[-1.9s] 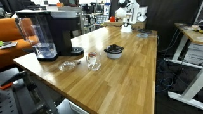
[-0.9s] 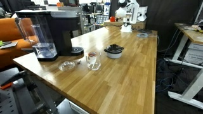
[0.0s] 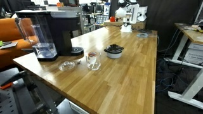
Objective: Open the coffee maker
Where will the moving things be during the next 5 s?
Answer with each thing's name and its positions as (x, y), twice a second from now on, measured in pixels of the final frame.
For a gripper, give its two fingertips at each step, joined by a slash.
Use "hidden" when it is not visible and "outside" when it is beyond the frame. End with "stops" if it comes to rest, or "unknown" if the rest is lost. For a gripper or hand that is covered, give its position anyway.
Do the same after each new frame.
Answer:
black robot gripper: outside (91, 4)/(90, 1) (89, 9)/(86, 6) (86, 10)/(83, 7) (85, 11)/(82, 8) (84, 12)/(82, 9) (82, 13)/(81, 10) (80, 14)/(80, 12) (79, 14)/(79, 13) (78, 15)/(78, 15) (77, 16)/(77, 15)

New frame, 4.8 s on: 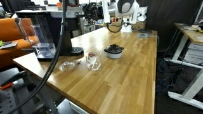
coffee maker lid with silver handle: (65, 15) (65, 14) (65, 14) (65, 12) (64, 9) (61, 7) (58, 7) (56, 7) stops
black robot gripper: (77, 16)/(77, 15) (77, 15)/(77, 15) (76, 13)/(76, 12) (75, 8)/(75, 8) (73, 3)/(73, 2) outside outside outside outside outside outside

